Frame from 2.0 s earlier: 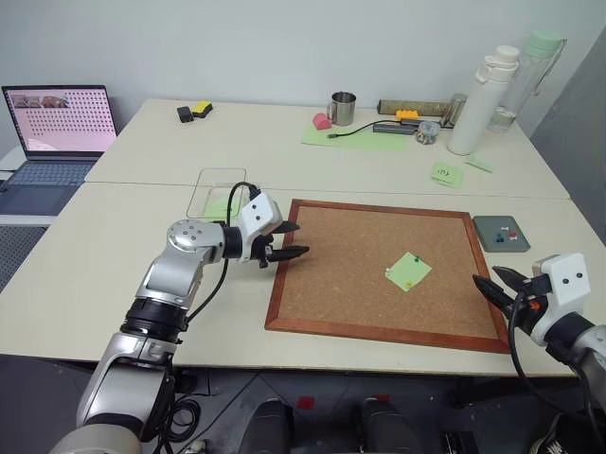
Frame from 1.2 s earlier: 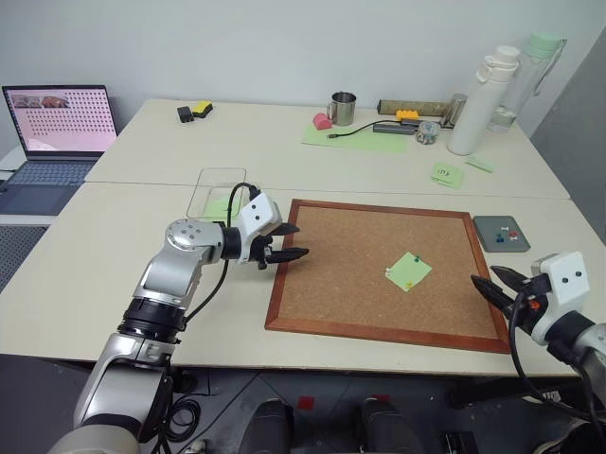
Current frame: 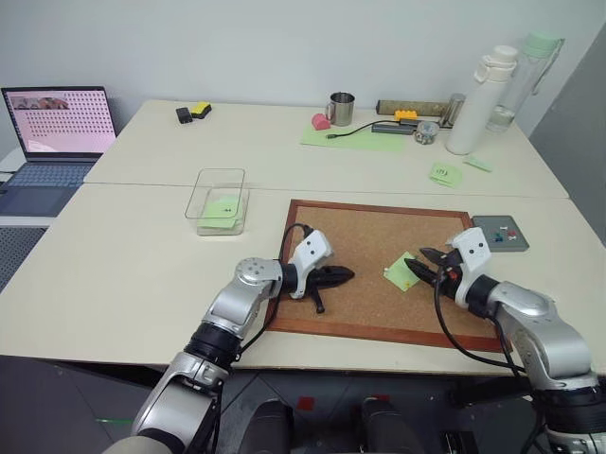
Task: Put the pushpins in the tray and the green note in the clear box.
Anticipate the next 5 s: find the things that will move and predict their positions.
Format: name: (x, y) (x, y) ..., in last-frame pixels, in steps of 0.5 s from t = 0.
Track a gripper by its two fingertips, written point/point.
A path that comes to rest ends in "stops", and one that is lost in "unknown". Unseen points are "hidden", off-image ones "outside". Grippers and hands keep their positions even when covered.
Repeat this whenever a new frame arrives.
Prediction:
green pushpin: (417, 259) (417, 259) (417, 259) hidden hidden hidden hidden hidden hidden (490, 225) (491, 225)
left gripper: (355, 274)/(351, 271) (356, 275)/(352, 271) (355, 275)/(351, 271) (355, 275)/(351, 271) (354, 274)/(350, 270) (352, 273)/(348, 270) (347, 274)/(343, 271) stops
right gripper: (404, 258)/(419, 249) (399, 260)/(415, 251) (404, 259)/(417, 253) (413, 251)/(417, 248) (430, 233)/(434, 231) (460, 216)/(464, 213) (472, 214)/(476, 211) (483, 207)/(487, 204) (483, 215)/(493, 212) (429, 245)/(445, 236) (383, 282)/(398, 271)

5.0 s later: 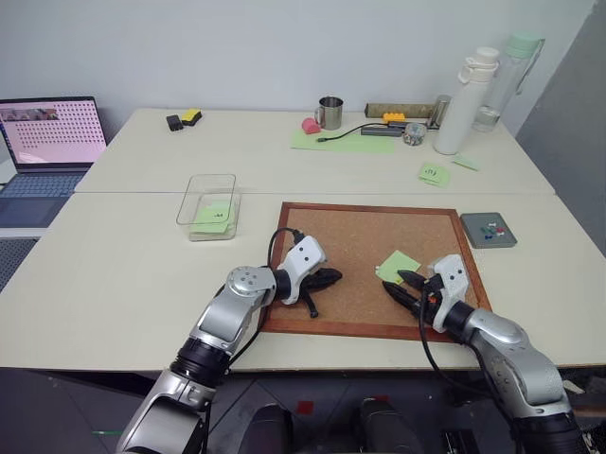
yellow pushpin: (400, 282) hidden hidden hidden hidden hidden hidden (479, 228) (479, 228) hidden hidden
green note: (399, 269) (399, 269) (399, 269) (399, 269) (397, 269) (396, 269) (396, 269) (398, 269) (398, 268) (420, 232) (410, 248)
left gripper: (343, 275)/(339, 272) (343, 275)/(339, 272) (343, 275)/(339, 272) (344, 275)/(340, 272) (341, 276)/(338, 273) (339, 278)/(335, 274) (339, 277)/(335, 274) (340, 277)/(336, 273) (340, 277)/(336, 273) (340, 277)/(336, 273) (355, 269)/(349, 265)
right gripper: (383, 282)/(398, 271) (396, 265)/(408, 257) (410, 247)/(418, 242) (440, 226)/(445, 223) (437, 226)/(448, 222) (433, 227)/(451, 220) (398, 250)/(417, 240) (367, 269)/(384, 259) (370, 266)/(375, 263) (394, 227)/(399, 224) (385, 241)/(389, 237)

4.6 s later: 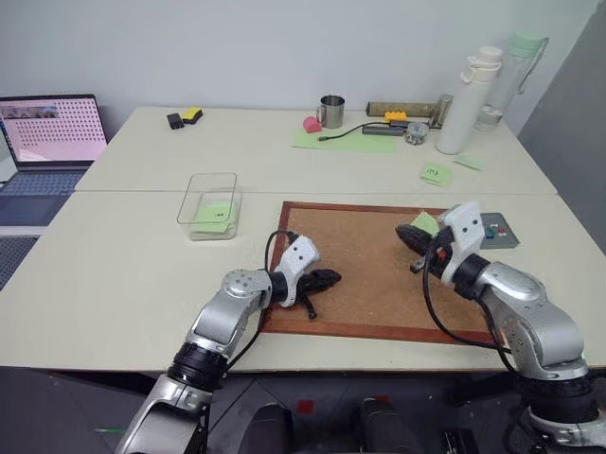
white pushpin: hidden hidden hidden hidden (373, 246) (371, 225) (366, 224) (368, 222) hidden hidden hidden
green note: (423, 230) (406, 253) (389, 276) (377, 290) (380, 268) (371, 249) (367, 250) (372, 253) (386, 257) (404, 262) (396, 255)
left gripper: (342, 276)/(337, 272) (358, 267)/(352, 263) (374, 257)/(367, 253) (381, 247)/(372, 243) (347, 234)/(341, 230) (363, 257)/(352, 246) (379, 253)/(363, 242) (380, 250)/(374, 247) (394, 256)/(389, 253) (412, 265)/(407, 260) (403, 259)/(399, 255)
right gripper: (396, 228)/(401, 225) (382, 244)/(386, 240) (369, 260)/(371, 256) (360, 269)/(361, 264) (372, 248)/(373, 243) (369, 227)/(370, 222) (365, 226)/(365, 221) (366, 224)/(367, 219) (411, 224)/(413, 218) (467, 223)/(470, 216) (487, 223)/(494, 215)

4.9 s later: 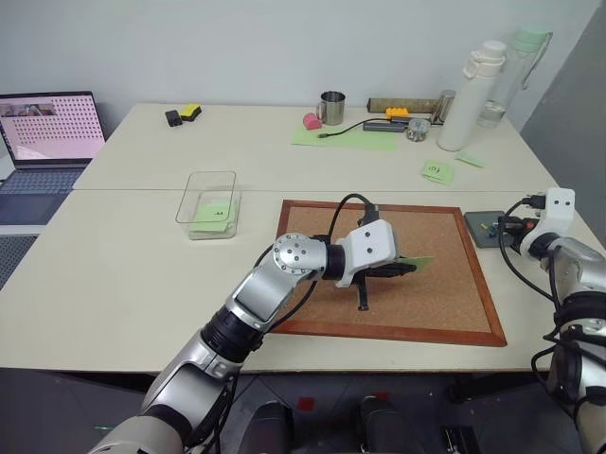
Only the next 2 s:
green pushpin: (495, 224) hidden hidden (508, 229) (509, 230)
yellow pushpin: (484, 227) hidden hidden (495, 231) (497, 233)
green note: (410, 264) (340, 220) (270, 176) (231, 183) (225, 205)
left gripper: (417, 269)/(413, 264) (347, 223)/(343, 219) (278, 177)/(273, 174) (244, 171)/(231, 168) (245, 175)/(220, 171)
right gripper: (497, 224)/(503, 218) (448, 218)/(458, 207) (399, 212)/(412, 196) (368, 228)/(384, 210) (370, 236)/(387, 219)

